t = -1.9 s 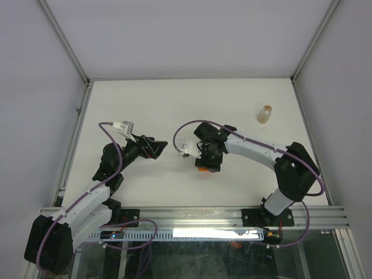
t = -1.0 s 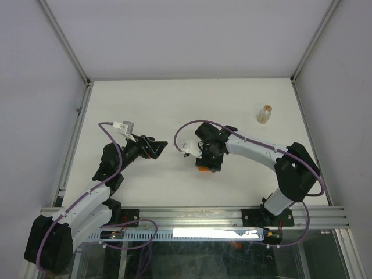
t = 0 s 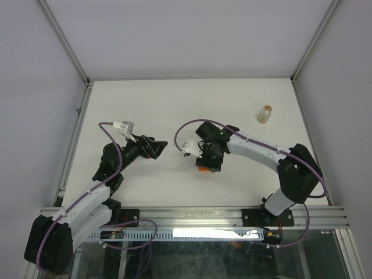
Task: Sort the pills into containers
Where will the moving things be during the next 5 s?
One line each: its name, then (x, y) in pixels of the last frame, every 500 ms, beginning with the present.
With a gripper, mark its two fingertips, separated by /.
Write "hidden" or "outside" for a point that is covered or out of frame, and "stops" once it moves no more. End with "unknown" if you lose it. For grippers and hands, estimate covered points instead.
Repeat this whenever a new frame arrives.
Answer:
white pill bottle: hidden hidden hidden (209, 159) (211, 153) (212, 150) (212, 143) (224, 111) (235, 98) (217, 141) (211, 158)
robot's left gripper: (153, 138)/(166, 141) (153, 138)/(166, 141) (153, 138)/(166, 141) (153, 138)/(166, 141) (153, 138)/(166, 141) (160, 137)/(170, 141) (161, 138)/(170, 141) (161, 137)/(170, 141) (159, 136)/(169, 140) (156, 136)/(168, 140) (155, 135)/(167, 140)
robot's right gripper: (213, 170)/(214, 160) (212, 170)/(213, 160) (214, 170)/(215, 160) (212, 171)/(213, 161) (212, 160)/(214, 151) (211, 160)/(212, 151) (212, 165)/(212, 156) (208, 100)/(209, 88) (223, 104)/(223, 92) (214, 155)/(215, 145) (213, 166)/(214, 157)

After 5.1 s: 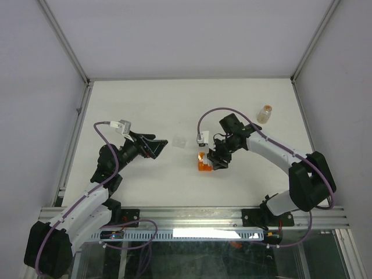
white pill bottle: (210, 159) (209, 162) (208, 162) (207, 162) hidden hidden (213, 141) (226, 109) (237, 135) (230, 137) (229, 135)
robot's left gripper: (154, 135)/(166, 140) (154, 135)/(166, 140) (154, 135)/(166, 140) (154, 135)/(166, 140) (154, 136)/(166, 140) (154, 136)/(166, 140) (155, 135)/(167, 140) (162, 131)/(172, 133) (155, 135)/(168, 133) (154, 143)/(169, 142) (154, 144)/(166, 144)
robot's right gripper: (213, 168)/(214, 159) (214, 171)/(214, 162) (213, 171)/(214, 161) (214, 171)/(214, 161) (213, 170)/(214, 160) (214, 170)/(214, 161) (213, 161)/(214, 152) (215, 108)/(217, 96) (224, 143)/(225, 129) (219, 146)/(220, 134) (220, 144)/(221, 133)

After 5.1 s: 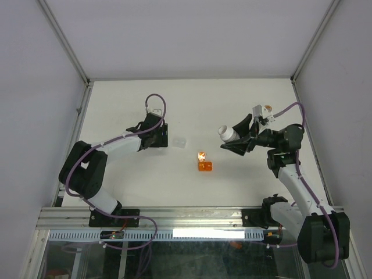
white pill bottle: (230, 135) (230, 134) (230, 134) (230, 134) (230, 136) (229, 139) (229, 140) (228, 141) (228, 141) (228, 141) (224, 143)
white bottle cap: (159, 145) (159, 145) (159, 145) (162, 144) (185, 138) (197, 138) (199, 136) (201, 135) (202, 135) (204, 134) (206, 130)
robot's left gripper: (153, 143)/(165, 143) (153, 144)/(163, 145) (154, 144)/(163, 145) (157, 143)/(164, 144) (188, 136)/(190, 138) (198, 137)/(197, 139) (202, 135)/(201, 137) (203, 134)/(203, 136) (203, 133)/(204, 135) (204, 132)/(206, 134) (206, 128)/(208, 130)
robot's right gripper: (221, 143)/(222, 132) (221, 143)/(222, 132) (221, 143)/(222, 132) (221, 143)/(222, 133) (223, 144)/(223, 133) (223, 149)/(223, 138) (222, 150)/(222, 139) (222, 151)/(222, 140) (222, 151)/(222, 140) (222, 151)/(222, 140) (218, 153)/(218, 142)

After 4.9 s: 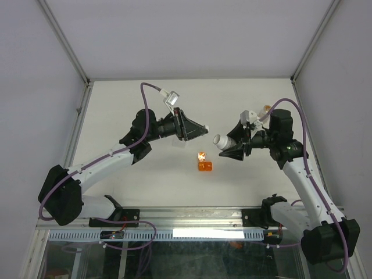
white bottle cap: (205, 130) (210, 135) (213, 138) (215, 140) (216, 141) (216, 144) (215, 145) stops
robot's left gripper: (205, 128)/(207, 130) (210, 133)/(212, 135) (212, 136)/(214, 139) (212, 137)/(215, 139) (215, 138)/(218, 141) (217, 142)/(217, 148) (221, 141)/(219, 155) (214, 139)/(216, 161) (197, 140)/(203, 155) (198, 134)/(208, 140) (207, 138)/(215, 143)
robot's right gripper: (219, 153)/(219, 142) (217, 153)/(217, 142) (216, 153)/(216, 142) (215, 153)/(216, 143) (216, 154)/(217, 144) (216, 159)/(216, 150) (215, 159)/(215, 149) (215, 157)/(214, 147) stops

